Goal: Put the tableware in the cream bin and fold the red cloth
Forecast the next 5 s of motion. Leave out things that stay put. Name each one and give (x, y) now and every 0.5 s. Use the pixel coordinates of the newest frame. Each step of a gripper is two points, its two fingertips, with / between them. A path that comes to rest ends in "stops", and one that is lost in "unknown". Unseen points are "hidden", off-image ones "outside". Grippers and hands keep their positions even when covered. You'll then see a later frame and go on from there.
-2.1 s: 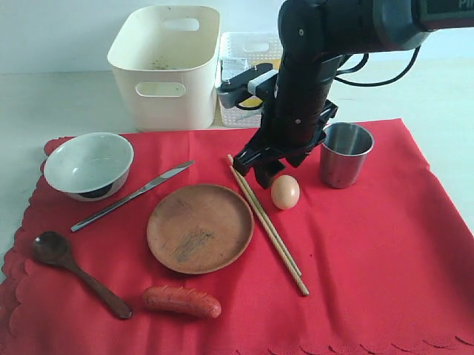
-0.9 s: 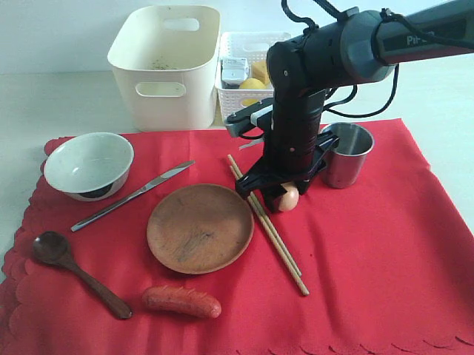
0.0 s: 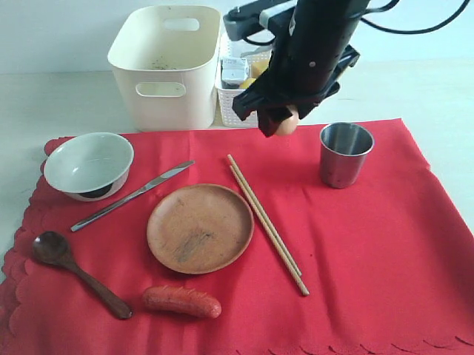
brown egg: (284, 119) (265, 72) (264, 70) (263, 91) (262, 104) (262, 104) hidden hidden (262, 104) (262, 104) hidden
red sausage: (181, 302) (181, 302) (181, 302) (181, 302) (181, 302) (181, 302) (181, 302) (181, 302) (181, 302) (182, 299) (182, 292)
robot's right gripper: (262, 133)/(295, 116) (244, 82)/(275, 65) (248, 71)/(275, 64) (243, 72)/(283, 60) (254, 62)/(293, 53) (249, 74)/(288, 68) (222, 187)/(261, 159) (179, 319)/(198, 261) (189, 328)/(187, 270) (190, 334)/(191, 283) (194, 333)/(195, 297)

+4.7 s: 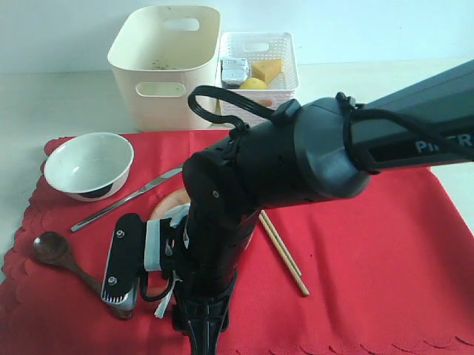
red sausage: (182, 297) (181, 289) (191, 238) (221, 158) (241, 86) (245, 39) (268, 21) (275, 28) (272, 53) (269, 77) (268, 82)
robot's right gripper: (189, 333)/(191, 284) (193, 328)/(194, 299) (181, 287)/(182, 255) (225, 181)/(231, 153) (248, 100)/(266, 82) (225, 61)/(246, 47) (268, 33)/(289, 24) (264, 47)/(282, 40) (264, 71)/(288, 60) (291, 45)/(322, 32) (379, 23)/(379, 23)

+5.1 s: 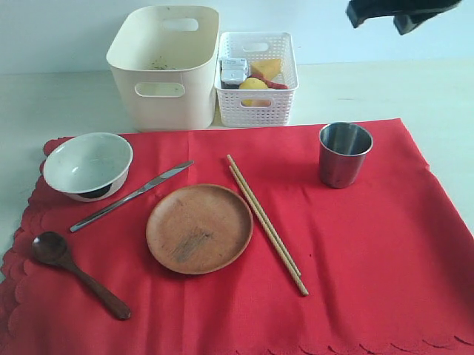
robot's right gripper: (400, 25)/(400, 25) outside outside outside outside outside (424, 158)/(427, 158) (370, 107)/(402, 102) (335, 105)/(378, 98) (350, 131)/(390, 128) (343, 152)/(381, 150)

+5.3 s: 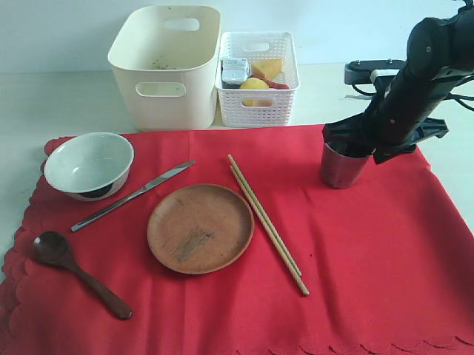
steel cup: (345, 155) (352, 140) (345, 83) (285, 46) (188, 9) (164, 16) (173, 40) (174, 65) stops
robot's right gripper: (346, 160)/(375, 159) (363, 138)/(367, 138) (358, 84)/(362, 84) (300, 47)/(304, 48) outside (177, 8)/(181, 8) (187, 33)/(191, 33) (193, 52)/(199, 53) (180, 23)/(209, 26) (200, 20)/(231, 21) (184, 47)/(216, 48)

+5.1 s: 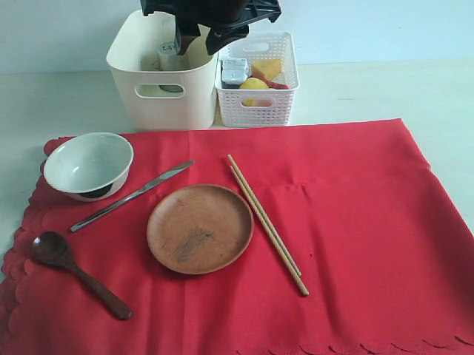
white bowl: (89, 166) (89, 166) (89, 166) (74, 146) (60, 125) (83, 24) (127, 9) (158, 34) (167, 66) (167, 89) (167, 89)
robot's right gripper: (176, 49)/(208, 50) (92, 102)/(127, 99) (110, 155)/(140, 151) (118, 173)/(141, 170) (109, 141)/(113, 141) outside outside (194, 32)/(197, 32) (190, 43)/(207, 45) (184, 19)/(208, 21) (175, 47)/(198, 45)

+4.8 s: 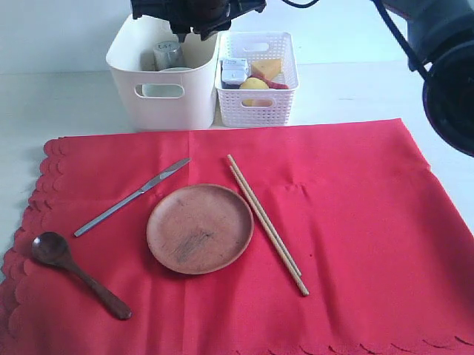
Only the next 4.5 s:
robot's right gripper: (179, 37)/(203, 35) (170, 30)/(189, 28) (190, 38)/(205, 35) (226, 61)/(241, 56) (279, 131)/(292, 126) (291, 178)/(303, 178) (258, 201)/(272, 206) (238, 220)/(260, 227) (233, 220)/(257, 227) (232, 225)/(241, 229)

